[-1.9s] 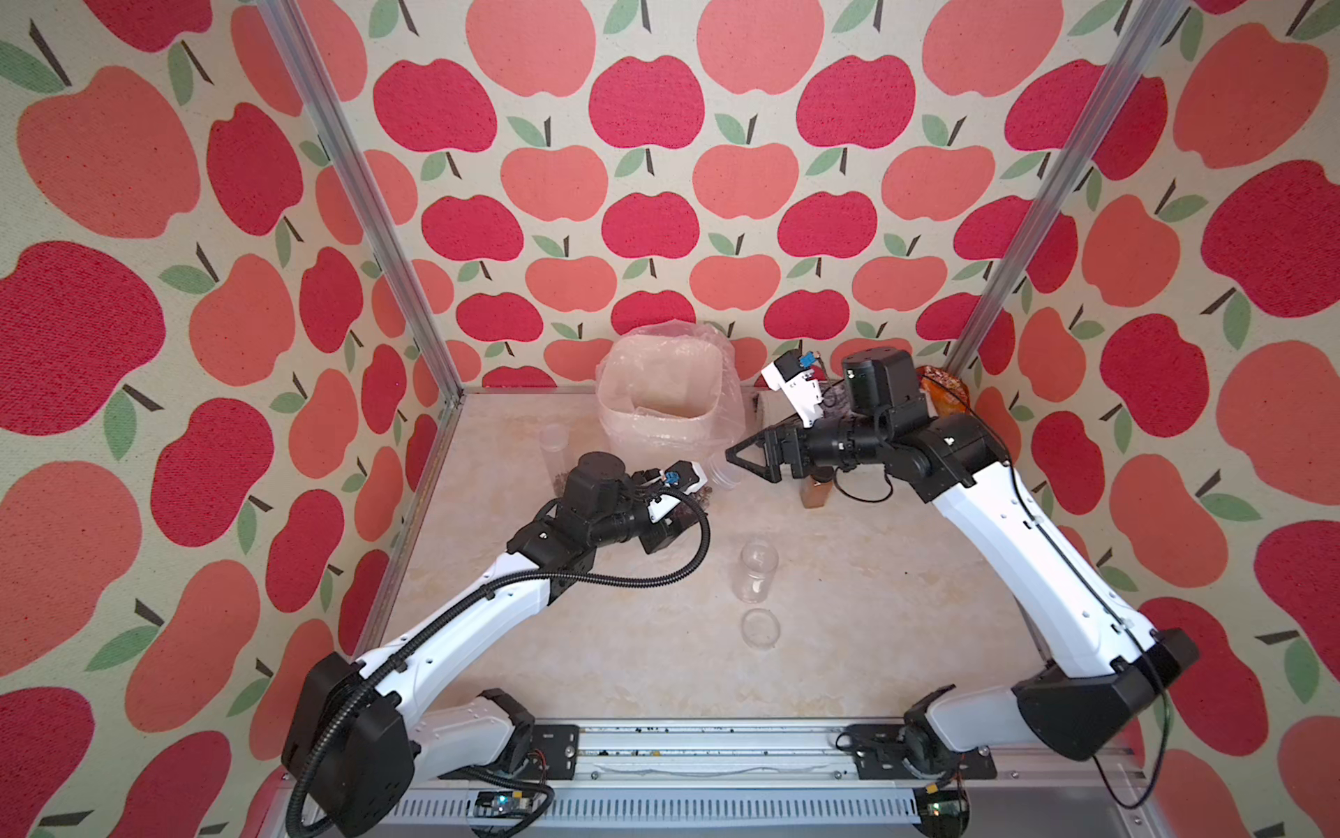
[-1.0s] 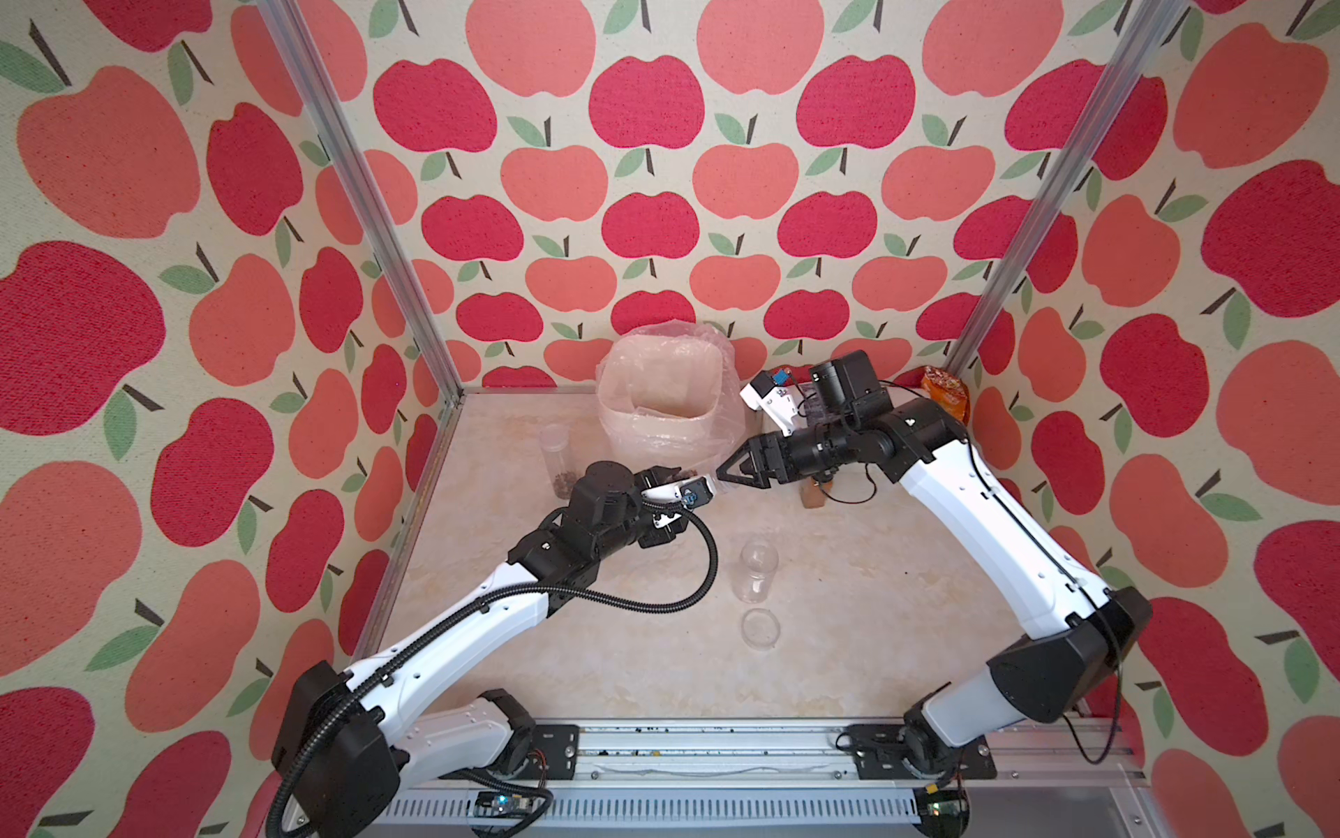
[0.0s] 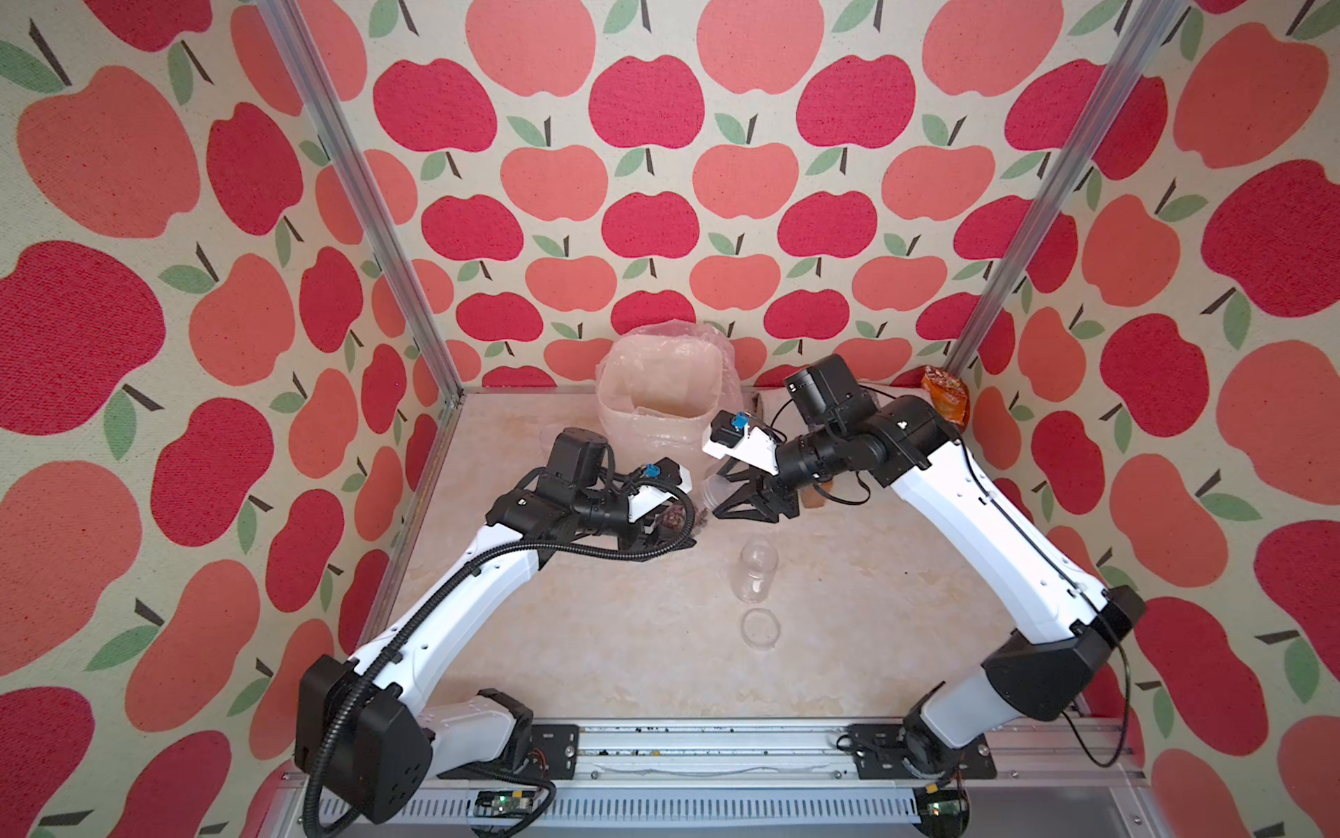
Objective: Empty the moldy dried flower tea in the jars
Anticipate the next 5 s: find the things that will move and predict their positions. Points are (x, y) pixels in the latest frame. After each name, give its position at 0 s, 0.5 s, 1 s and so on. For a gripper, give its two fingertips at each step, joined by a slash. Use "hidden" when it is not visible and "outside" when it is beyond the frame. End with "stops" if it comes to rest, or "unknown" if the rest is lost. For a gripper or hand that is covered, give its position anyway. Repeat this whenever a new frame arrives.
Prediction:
clear round jar lid: (708, 503) (708, 491) (708, 468) (707, 473) (704, 484) (702, 496) (702, 488) (703, 479) stops
robot's left gripper: (688, 510)/(694, 541) (683, 488)/(694, 520) (676, 468)/(690, 499) (674, 471)/(688, 502) (674, 475)/(688, 506) (683, 500)/(691, 531) (680, 493)/(691, 524) (669, 480)/(684, 511) stops
robot's right gripper: (717, 513)/(718, 482) (710, 499)/(726, 454) (725, 455)/(762, 439) (710, 464)/(746, 458) (703, 472)/(722, 468) (708, 496)/(713, 468) (702, 497)/(713, 451) (719, 454)/(750, 428) (708, 462)/(741, 450) (708, 462)/(740, 451) (697, 460)/(730, 450)

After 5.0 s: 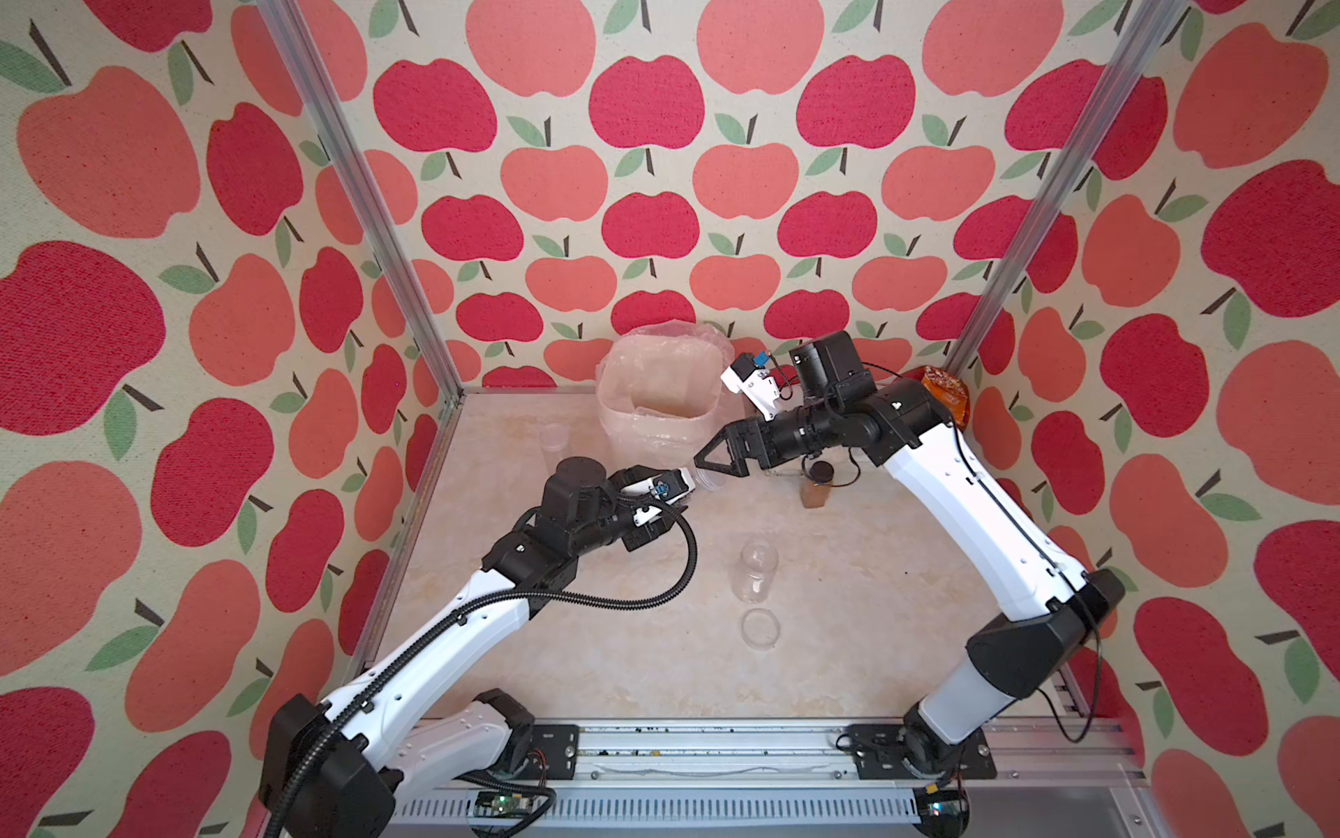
clear round jar lid: (703, 476) (697, 480) (691, 494) (690, 502) (689, 482) (684, 470) (679, 475) (681, 491) (682, 502) (677, 500) (673, 495)
robot's left gripper: (669, 474)/(684, 506) (666, 477)/(681, 508) (669, 498)/(680, 529) (673, 512)/(680, 541) (655, 487)/(671, 517) (645, 475)/(663, 505) (649, 476)/(666, 506) (654, 486)/(668, 517) (667, 512)/(673, 540) (661, 506)/(670, 535) (654, 490)/(668, 520)
robot's right gripper: (696, 462)/(729, 452) (696, 479)/(715, 472) (695, 494)/(702, 469) (699, 504)/(699, 475) (696, 472)/(716, 429) (697, 446)/(729, 430) (674, 471)/(698, 462) (677, 481)/(690, 463) (687, 501)/(685, 472) (684, 504)/(682, 456) (692, 457)/(718, 424)

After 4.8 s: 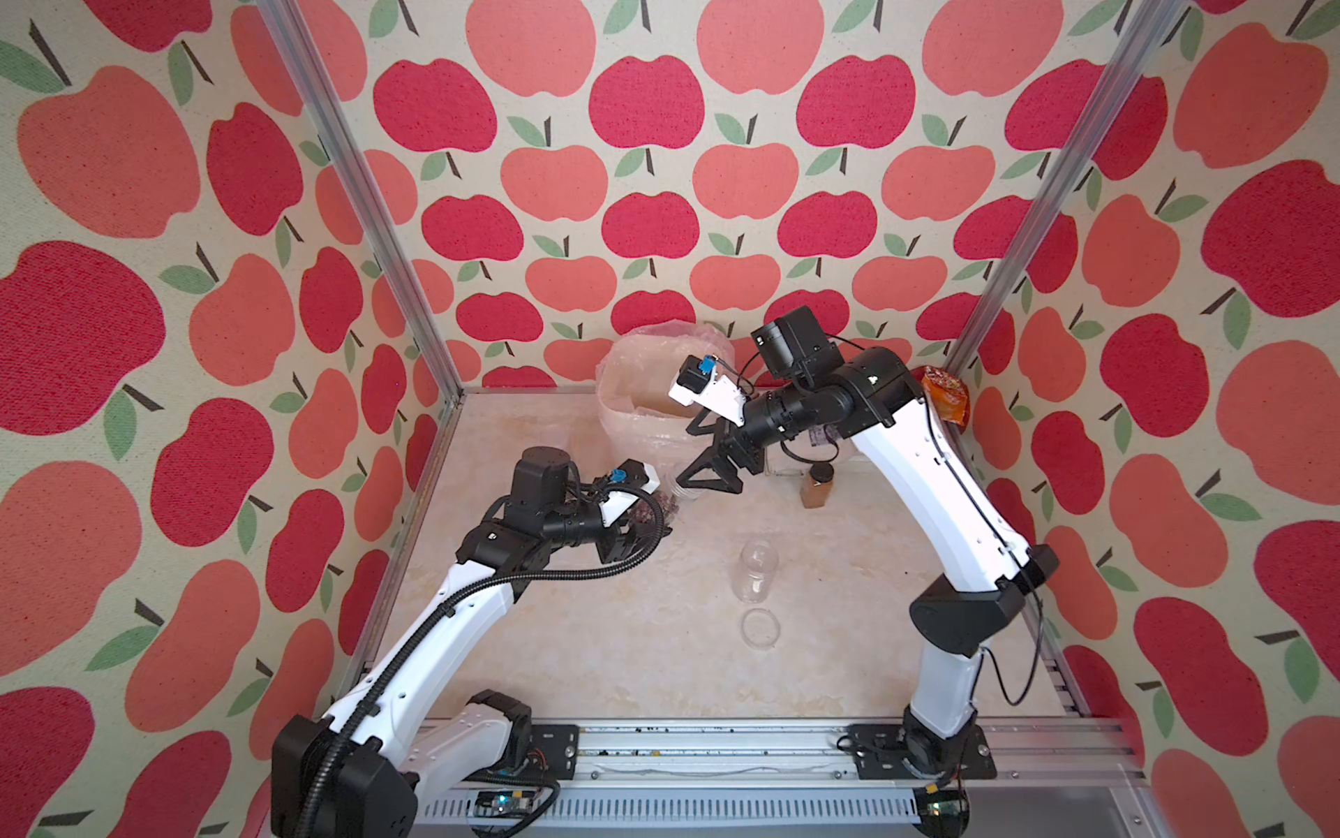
clear jar with dried flower tea: (649, 509) (648, 506) (648, 503) (647, 501) (650, 503) (652, 506) (645, 500) (623, 482) (601, 463) (588, 451) (588, 448)
clear round jar lid: (672, 497) (674, 492) (675, 488) (677, 485) (681, 489) (685, 494) (687, 497) hidden hidden hidden (804, 654)
robot's left gripper: (658, 499)/(669, 529) (649, 482)/(665, 513) (649, 481)/(665, 512) (654, 492)/(668, 524) (669, 512)/(676, 542) (665, 509)/(674, 539) (663, 500)/(673, 532) (653, 491)/(667, 522) (600, 457)/(625, 479) (584, 448)/(612, 467) (584, 445)/(612, 464)
robot's right gripper: (680, 482)/(690, 433) (685, 471)/(719, 452) (673, 475)/(696, 464) (680, 491)/(692, 468) (697, 506)/(694, 473) (693, 504)/(690, 472) (694, 483)/(692, 454) (695, 472)/(696, 445) (700, 554)/(703, 521) (695, 599)/(702, 563) (705, 584)/(721, 547)

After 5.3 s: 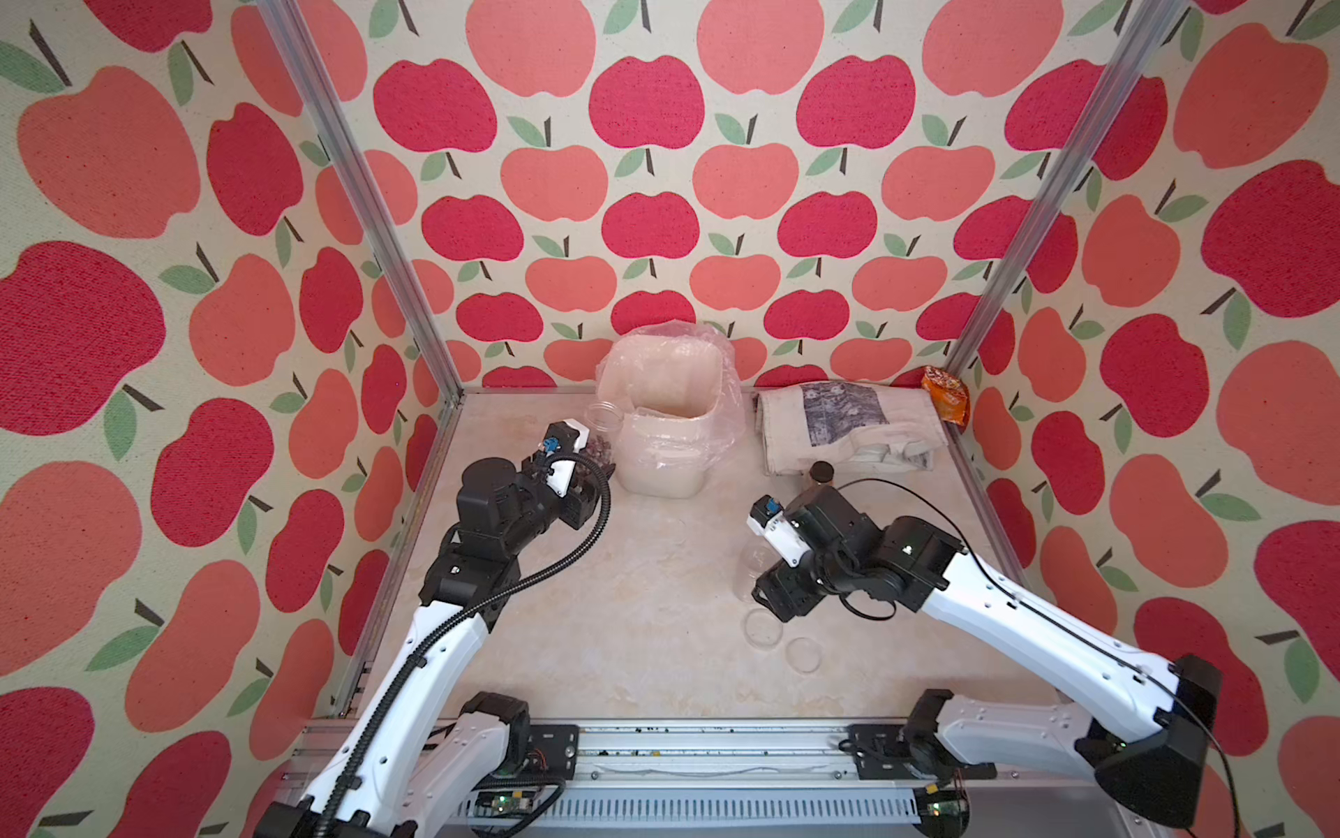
clear jar with dried flower tea: (588, 448) (588, 448) (593, 444) (593, 444) (590, 446) (589, 446) (588, 446) (582, 416) (597, 392) (618, 372) (638, 358)
clear round jar lid: (804, 654) (804, 654) (804, 654) (812, 649) (764, 616) (712, 629) (691, 638) stops
robot's left gripper: (584, 447)/(612, 466) (584, 447)/(612, 466) (582, 447)/(610, 466) (582, 449)/(610, 468) (580, 449)/(609, 468) (575, 451)/(604, 469) (573, 451)/(602, 469) (571, 433)/(601, 453) (573, 383)/(599, 407) (579, 351)/(598, 380) (596, 347)/(606, 377)
robot's right gripper: (755, 596)/(788, 568) (813, 657)/(842, 651) (813, 653)/(823, 652) (823, 653)/(824, 653) (774, 603)/(776, 602) (714, 621)/(715, 620) (701, 633)/(705, 629) (686, 617)/(704, 601) (689, 525)/(722, 506) (701, 482)/(739, 463) (716, 468)/(756, 452)

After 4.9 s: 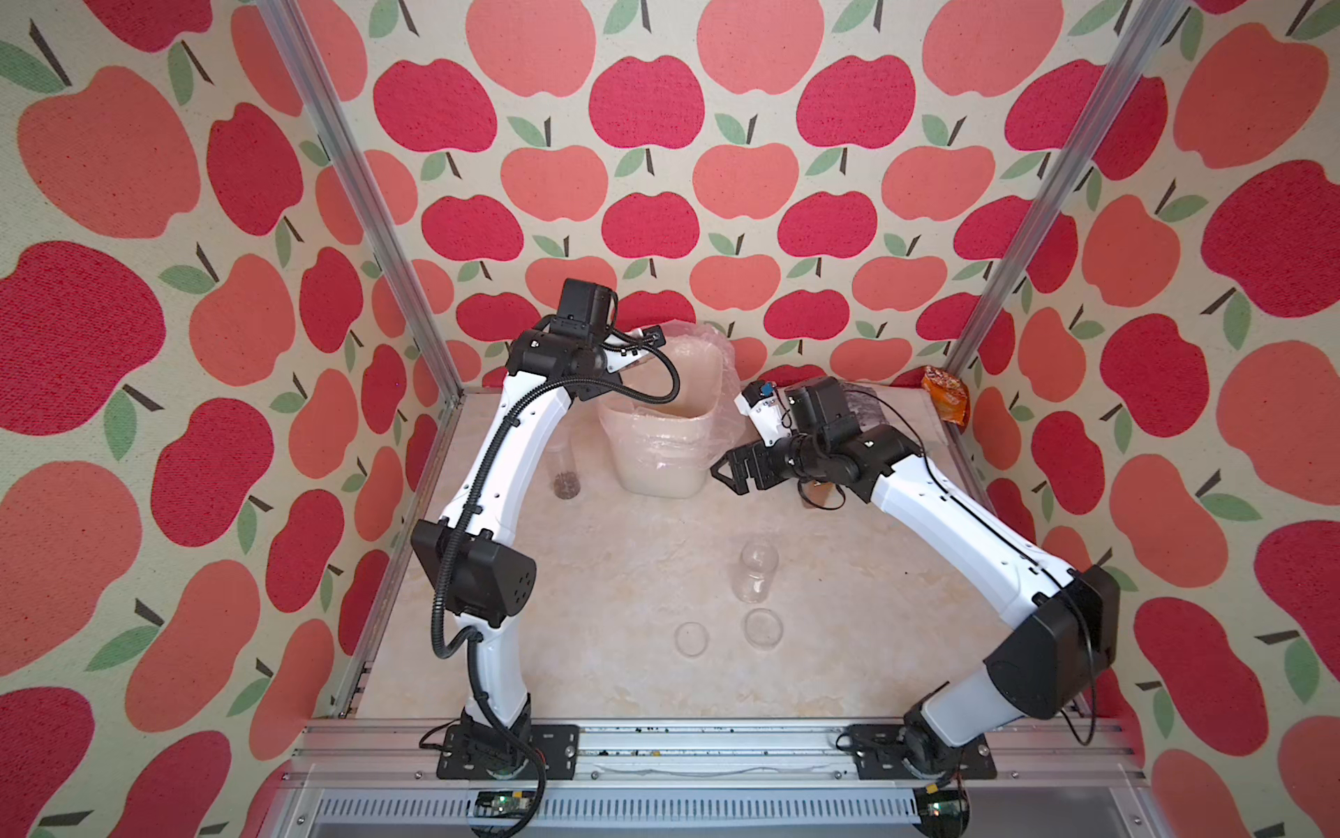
clear jar with dried flower tea: (634, 356) (650, 367) (657, 376) (662, 381) (664, 386) (664, 388) (664, 388) (664, 388) (662, 385) (658, 378) (641, 358)
robot's left gripper: (595, 347)/(606, 377) (607, 339)/(609, 370) (613, 336)/(608, 365) (625, 336)/(618, 365) (627, 338)/(618, 368) (624, 351)/(615, 380) (625, 350)/(617, 379) (629, 347)/(621, 376) (630, 354)/(622, 383) (627, 347)/(621, 376) (613, 336)/(619, 368)
robot's right gripper: (712, 471)/(752, 455) (727, 465)/(767, 451) (731, 465)/(771, 451) (732, 464)/(772, 450) (734, 463)/(773, 450) (736, 461)/(775, 449) (736, 461)/(775, 449) (736, 460)/(775, 449) (737, 453)/(774, 440) (742, 439)/(777, 429) (727, 374)/(743, 382)

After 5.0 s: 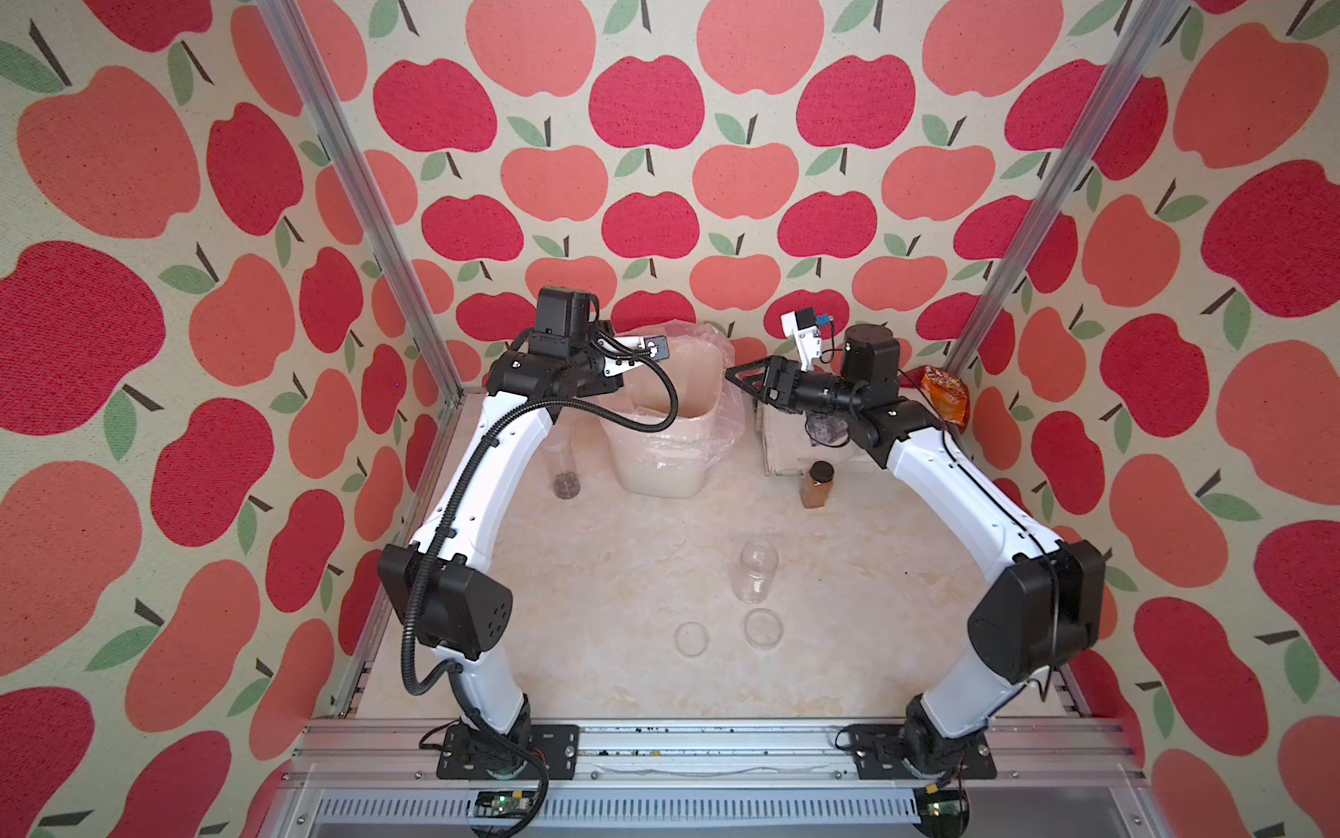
robot's left gripper: (613, 336)/(619, 368) (628, 357)/(636, 388) (629, 357)/(637, 388) (634, 356)/(641, 387) (633, 350)/(640, 381) (609, 328)/(631, 384) (547, 313)/(608, 335) (554, 344)/(574, 304) (607, 347)/(615, 301) (638, 341)/(642, 305) (637, 330)/(640, 305)
robot's right gripper: (727, 374)/(743, 382) (700, 347)/(712, 356) (674, 357)/(685, 366) (665, 356)/(671, 363) (660, 351)/(662, 353) (661, 342)/(662, 343) (665, 342)/(665, 344) (666, 338)/(666, 339) stops

